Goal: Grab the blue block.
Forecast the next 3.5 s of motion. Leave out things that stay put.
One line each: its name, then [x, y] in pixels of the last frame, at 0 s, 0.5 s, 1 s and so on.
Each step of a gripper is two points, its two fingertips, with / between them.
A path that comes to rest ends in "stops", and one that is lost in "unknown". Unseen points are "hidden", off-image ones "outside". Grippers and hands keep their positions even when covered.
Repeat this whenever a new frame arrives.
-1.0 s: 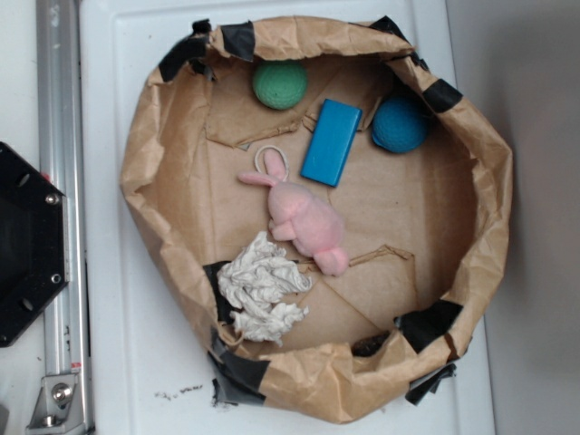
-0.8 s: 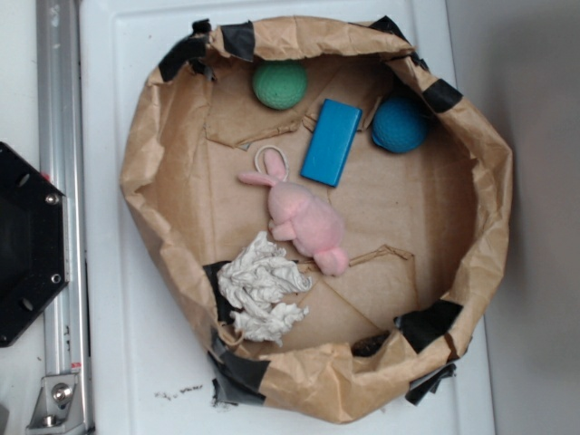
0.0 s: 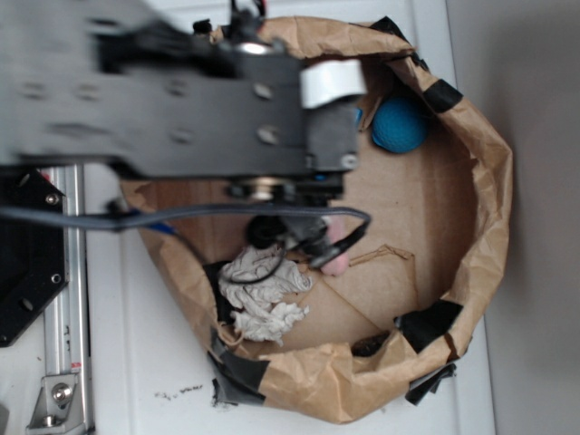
blue rectangular block: [331, 142] [331, 142] [333, 141] [325, 138] [325, 134] [332, 135] [333, 148] [333, 160]
robot's right gripper: [243, 132]/[294, 218] [294, 115]/[357, 176] [292, 115]/[354, 166] [298, 121]/[358, 170] [312, 140]/[373, 186] [320, 166]/[378, 216] [323, 180]/[372, 222] [301, 186]/[344, 229]

